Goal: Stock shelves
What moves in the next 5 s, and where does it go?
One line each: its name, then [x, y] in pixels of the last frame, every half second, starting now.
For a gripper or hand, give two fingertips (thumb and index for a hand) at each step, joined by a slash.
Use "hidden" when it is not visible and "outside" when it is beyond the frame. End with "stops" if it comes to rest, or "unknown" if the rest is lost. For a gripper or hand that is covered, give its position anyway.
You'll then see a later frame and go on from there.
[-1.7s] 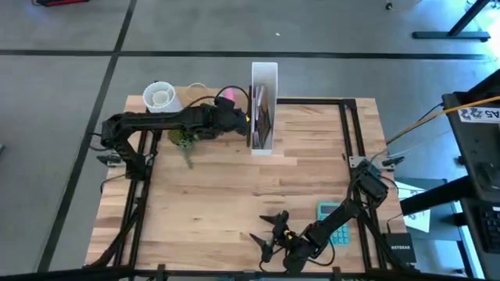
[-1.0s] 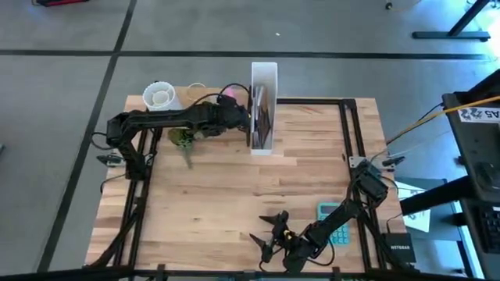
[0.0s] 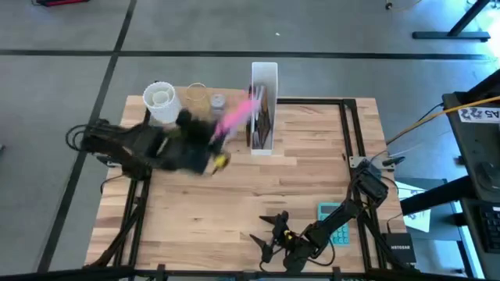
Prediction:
long pink case: [235, 119] [189, 208] [174, 253] [176, 258] [175, 255] [173, 253] stops
left gripper: [220, 126]/[227, 134] [177, 207]/[179, 216] [162, 249]/[163, 260] [165, 253]/[166, 265] [173, 247]/[174, 259] [184, 239]/[186, 252] [202, 210]/[206, 222] [211, 177]/[218, 187] [198, 187]/[206, 197] [196, 201]/[203, 210] [197, 202]/[204, 212]
right gripper: [249, 233]/[259, 216] [249, 233]/[259, 216] [247, 235]/[257, 218] [241, 237]/[250, 219] [237, 238]/[246, 220] [237, 238]/[246, 220] [232, 234]/[241, 216] [224, 209]/[228, 192] [222, 168]/[225, 152] [227, 140]/[227, 126] [217, 140]/[220, 125]

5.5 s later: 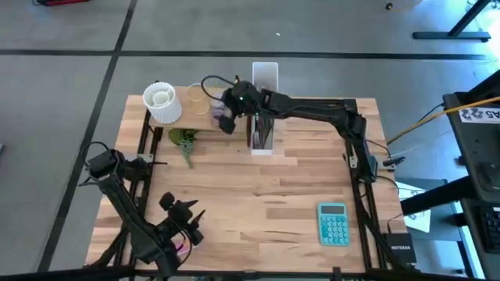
small jar of pinkish clips: [218, 118] [218, 118] [218, 118] [216, 118] [215, 119] [210, 130] [209, 170] [205, 219] [216, 241] [220, 239] hidden
left gripper: [198, 200]/[205, 209] [200, 200]/[207, 210] [201, 201]/[208, 210] [201, 201]/[208, 211] [202, 201]/[209, 211] [201, 202]/[208, 211] [198, 206]/[205, 216] [197, 211]/[202, 221] [203, 220]/[209, 231] [210, 230]/[225, 238] [208, 231]/[222, 237]
right gripper: [214, 123]/[216, 108] [215, 124]/[216, 109] [216, 126]/[216, 110] [214, 127]/[214, 111] [211, 126]/[212, 112] [210, 138]/[211, 124] [215, 172]/[216, 158] [228, 200]/[227, 187] [231, 219]/[226, 205] [242, 204]/[241, 190] [250, 201]/[249, 188]

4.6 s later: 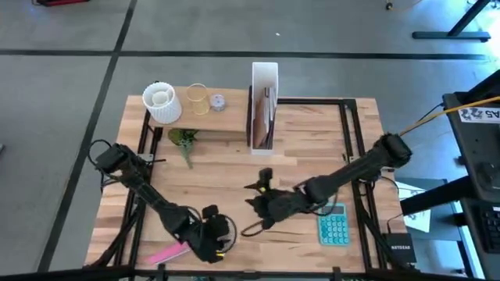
small jar of pinkish clips: [220, 239] hidden hidden hidden hidden [152, 210] stops
small jar of bluish clips: [218, 102] [218, 102] [218, 102] [218, 102] [218, 102] [218, 102] [218, 102] [219, 105] [217, 114] [213, 115] [215, 123]
left gripper: [211, 233]/[228, 240] [208, 231]/[221, 237] [191, 219]/[204, 225] [159, 214]/[173, 218] [186, 213]/[195, 220] [205, 212]/[211, 222] stops
right gripper: [245, 201]/[244, 187] [252, 201]/[251, 188] [252, 201]/[251, 189] [249, 202]/[249, 189] [229, 170]/[229, 154] [212, 125]/[214, 108] [216, 114]/[214, 98] [216, 115]/[215, 99] [216, 123]/[213, 107] [213, 124]/[212, 108] [213, 132]/[214, 116]
human hand: outside outside outside outside outside outside [228, 279]/[231, 259] [230, 279]/[234, 261] [221, 279]/[227, 273] stops

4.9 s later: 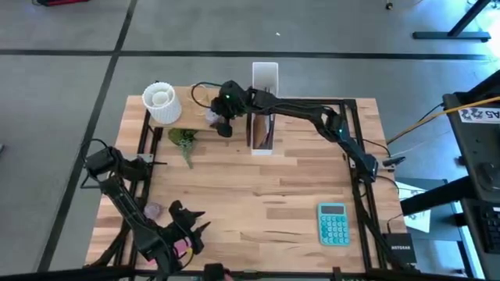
small jar of bluish clips: [212, 116] [227, 151] [242, 187] [252, 214] [195, 208] [182, 208] [184, 207] [184, 205] [184, 205] hidden [184, 205]
left gripper: [205, 212]/[211, 221] [203, 215]/[208, 225] [200, 219]/[205, 229] [197, 222]/[201, 233] [198, 216]/[202, 227] [198, 216]/[202, 227] [199, 216]/[204, 226] [200, 215]/[204, 226] [204, 207]/[208, 218] [208, 166]/[216, 175] [174, 116]/[190, 115]
right gripper: [210, 125]/[211, 108] [227, 160]/[225, 144] [244, 195]/[239, 180] [252, 222]/[248, 207] [197, 218]/[192, 201] [183, 225]/[177, 201] [187, 219]/[180, 199] [216, 196]/[211, 178] [247, 191]/[243, 170] [268, 206]/[267, 192] [266, 205]/[266, 190]

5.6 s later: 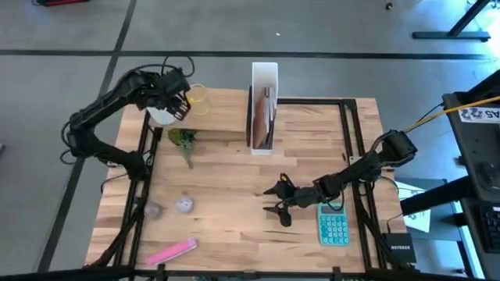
white ribbed pen holder: [162, 102] [162, 104] [164, 111] [192, 137] [263, 183] [307, 181] [314, 181] stops
left gripper: [162, 107]/[179, 105] [161, 107]/[173, 107] [166, 116]/[175, 116] [196, 140]/[202, 142] [261, 180]/[262, 186] [304, 182]/[303, 190] [312, 180]/[313, 191] [318, 184]/[319, 194] [314, 176]/[313, 187] [271, 151]/[275, 161] [214, 121]/[225, 129]
right gripper: [262, 208]/[262, 193] [262, 209]/[262, 194] [262, 212]/[262, 197] [270, 220]/[269, 202] [298, 223]/[298, 201] [313, 227]/[312, 205] [315, 229]/[314, 206] [314, 229]/[314, 206] [314, 229]/[314, 207] [302, 223]/[302, 203] [286, 215]/[287, 197]

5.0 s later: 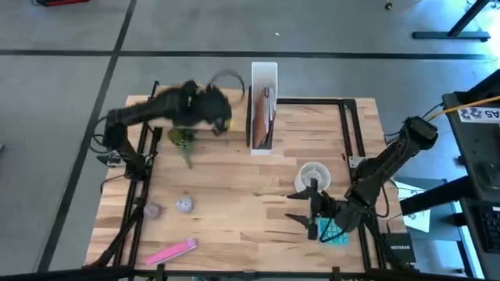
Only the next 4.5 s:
gold mesh cup: hidden [198, 99] [198, 99] [197, 101] [196, 109] hidden hidden hidden hidden hidden
left gripper: [209, 119]/[220, 126] [192, 94]/[207, 98] [193, 93]/[204, 96] [193, 96]/[201, 99] [194, 106]/[201, 110] [176, 183]/[184, 186] [147, 243]/[155, 247] [139, 244]/[147, 248] [138, 243]/[150, 248] [135, 242]/[150, 248]

